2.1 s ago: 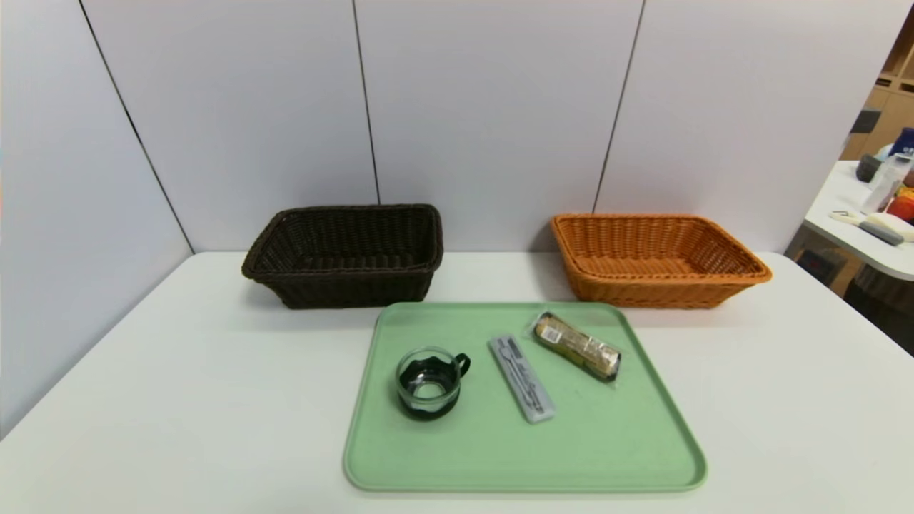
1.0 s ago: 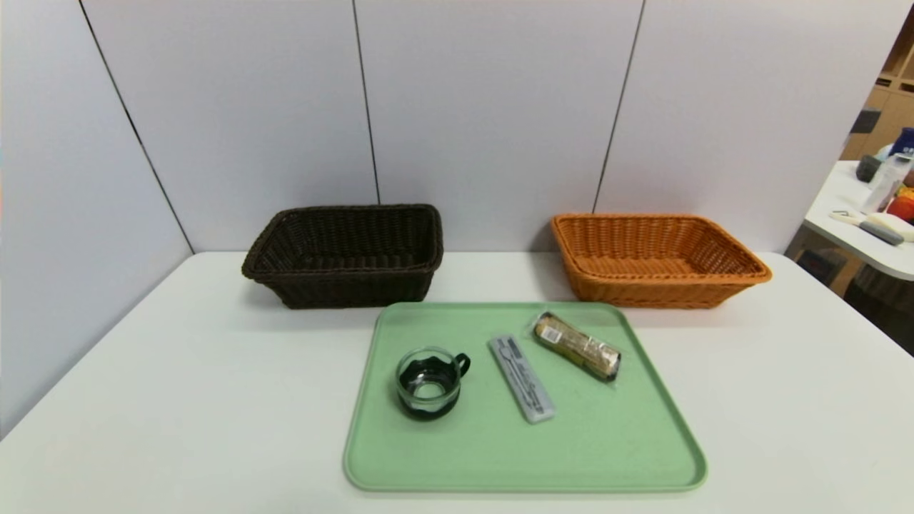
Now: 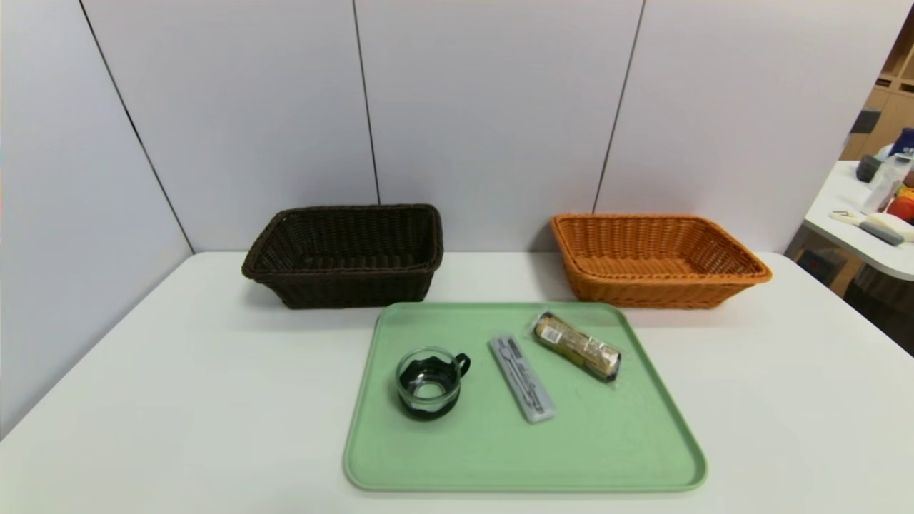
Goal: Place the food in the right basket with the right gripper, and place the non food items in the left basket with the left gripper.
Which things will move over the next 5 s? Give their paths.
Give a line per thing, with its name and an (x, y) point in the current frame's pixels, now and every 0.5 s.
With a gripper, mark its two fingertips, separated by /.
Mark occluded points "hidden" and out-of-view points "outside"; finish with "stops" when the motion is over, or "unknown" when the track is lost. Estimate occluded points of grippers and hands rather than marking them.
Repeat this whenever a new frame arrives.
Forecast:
robot's left gripper: outside outside/(88, 472) (45, 449)/(145, 444) (135, 388)/(215, 397) (260, 344)/(317, 369) (305, 337)/(360, 353) (326, 342)/(403, 342) (341, 358)/(424, 355) (355, 373)/(434, 375) (351, 377)/(430, 386) (353, 373)/(431, 388)
robot's right gripper: outside outside outside (836, 474)/(913, 458) (779, 414)/(845, 397) (738, 393)/(807, 380) (709, 374)/(778, 363) (690, 375)/(757, 362) stops

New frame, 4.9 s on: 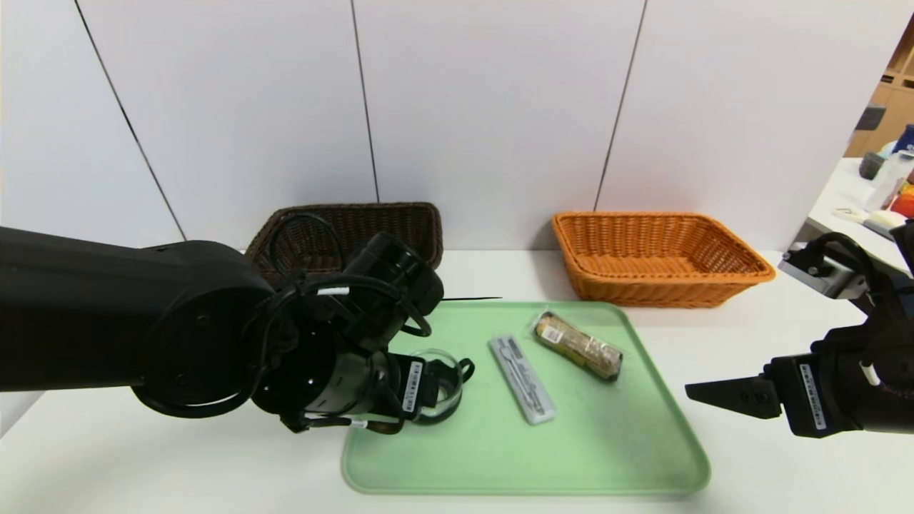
glass cup with black handle: (433, 385) (433, 387) (433, 388) (434, 398) (434, 399) (434, 400) (437, 404) (433, 379) (403, 298) (371, 214) (364, 219)
robot's left gripper: (351, 375)/(429, 389) (360, 367)/(434, 390) (365, 368)/(439, 391) (373, 373)/(446, 397) (372, 373)/(443, 398) (379, 378)/(432, 396) (403, 388)/(406, 389) (399, 366)/(403, 367) (356, 252)/(359, 252) (337, 209)/(340, 208) (340, 221)/(343, 221)

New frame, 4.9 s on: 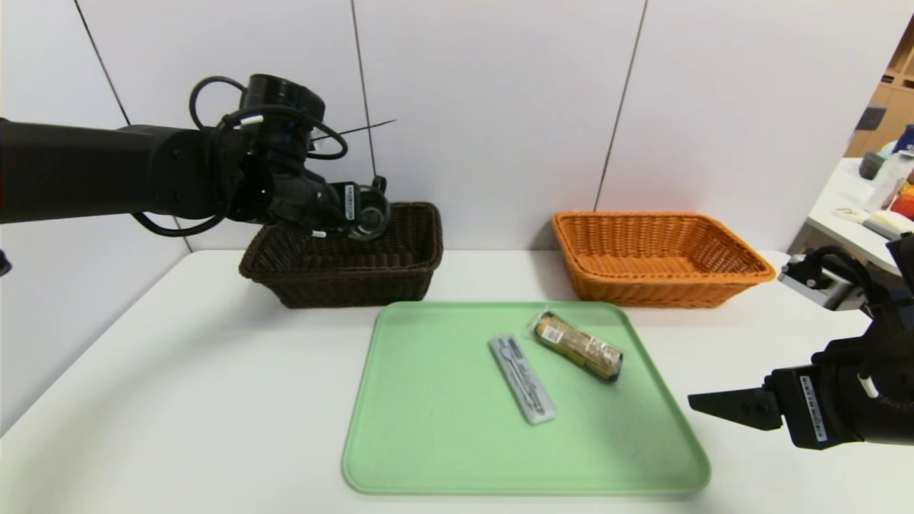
glass cup with black handle: (366, 213) (360, 234) (360, 230) (358, 233) (359, 244) (363, 257) (363, 257) hidden hidden (363, 257) (363, 257)
robot's left gripper: (339, 214)/(342, 214) (337, 237)/(340, 236) (337, 231)/(339, 231) (336, 237)/(339, 237) (328, 237)/(348, 236) (312, 224)/(354, 221) (350, 221)/(409, 224) (437, 280)/(518, 290) (464, 327)/(543, 334) (465, 344)/(540, 351) (468, 340)/(542, 346)

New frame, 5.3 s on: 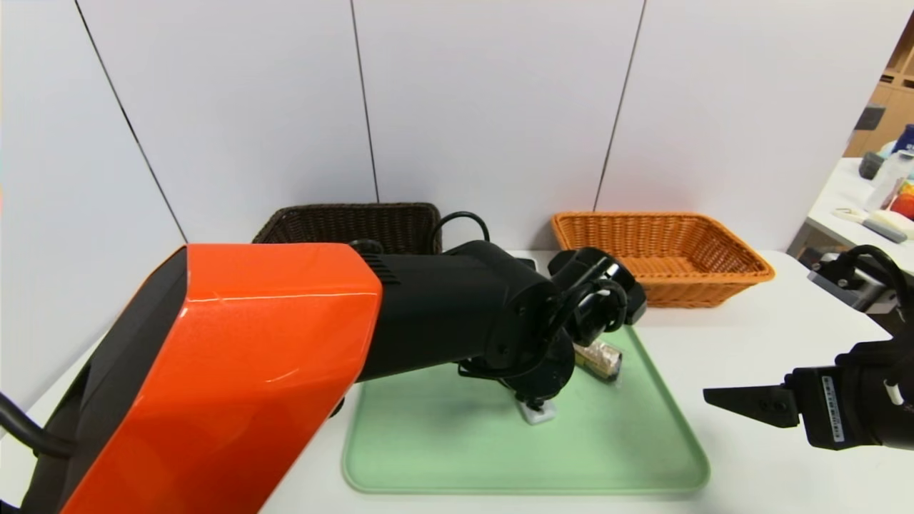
grey plastic compass case: (521, 378) (521, 378) (521, 378) (510, 382) (495, 367) (442, 306) (373, 250) (332, 227) (313, 220) (315, 223) (317, 227)
robot's left gripper: (467, 346)/(538, 355) (468, 352)/(537, 361) (468, 353)/(537, 363) (485, 357)/(520, 362) (490, 354)/(511, 356) (431, 293)/(454, 295) (362, 226)/(385, 230) (322, 212)/(340, 221) (315, 200)/(328, 212) (318, 208)/(327, 221) (316, 212)/(325, 226)
robot's right gripper: (706, 384)/(777, 376) (707, 387)/(778, 379) (706, 382)/(777, 374) (706, 382)/(777, 374) (709, 380)/(780, 372) (714, 377)/(785, 369) (714, 380)/(786, 372) (718, 385)/(792, 377) (720, 390)/(794, 382) (721, 396)/(796, 387) (720, 402)/(795, 392)

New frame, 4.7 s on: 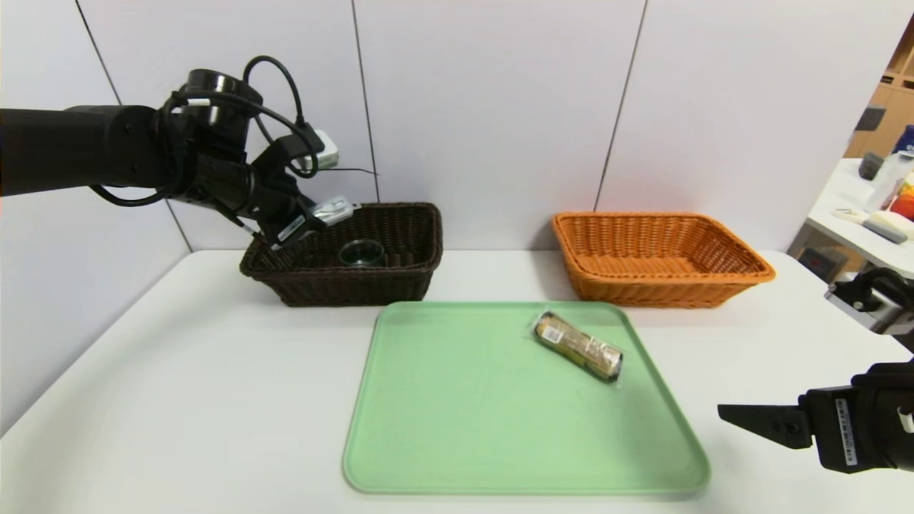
grey plastic compass case: (314, 224) (320, 230) (316, 260) stops
robot's left gripper: (313, 210)/(322, 224) (319, 214)/(328, 228) (315, 205)/(337, 237) (301, 186)/(338, 222) (283, 268)/(334, 300) (294, 319)/(356, 346) (295, 342)/(358, 371) stops
robot's right gripper: (720, 399)/(796, 390) (721, 403)/(796, 393) (721, 402)/(796, 393) (720, 390)/(795, 381) (697, 347)/(769, 336) (616, 323)/(683, 305) (585, 319)/(648, 296) (553, 335)/(611, 311) (539, 351)/(593, 326) (556, 352)/(578, 342) (567, 342)/(572, 340)

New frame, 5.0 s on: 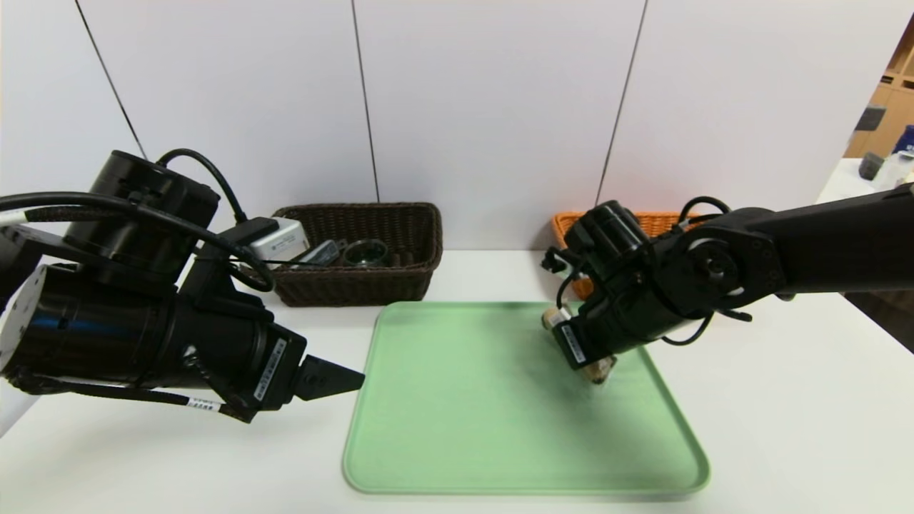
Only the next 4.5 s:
wrapped snack bar: (578, 344) (585, 291) (629, 240) (667, 216) (670, 212) (660, 215) (654, 219) (652, 222) (637, 239) (615, 264)
robot's left gripper: (296, 344)/(359, 375) (290, 346)/(353, 379) (286, 343)/(349, 377) (287, 343)/(350, 379) (285, 347)/(348, 383) (286, 351)/(349, 387) (290, 348)/(352, 384) (291, 348)/(353, 383) (289, 353)/(351, 389) (283, 331)/(346, 363)
robot's right gripper: (567, 342)/(572, 340) (568, 294)/(574, 292) (612, 235)/(618, 234) (663, 202)/(669, 201) (664, 207)/(670, 204) (662, 209)/(666, 205) (655, 215)/(659, 210) (655, 217)/(659, 212) (647, 230)/(666, 203) (650, 215)/(684, 175)

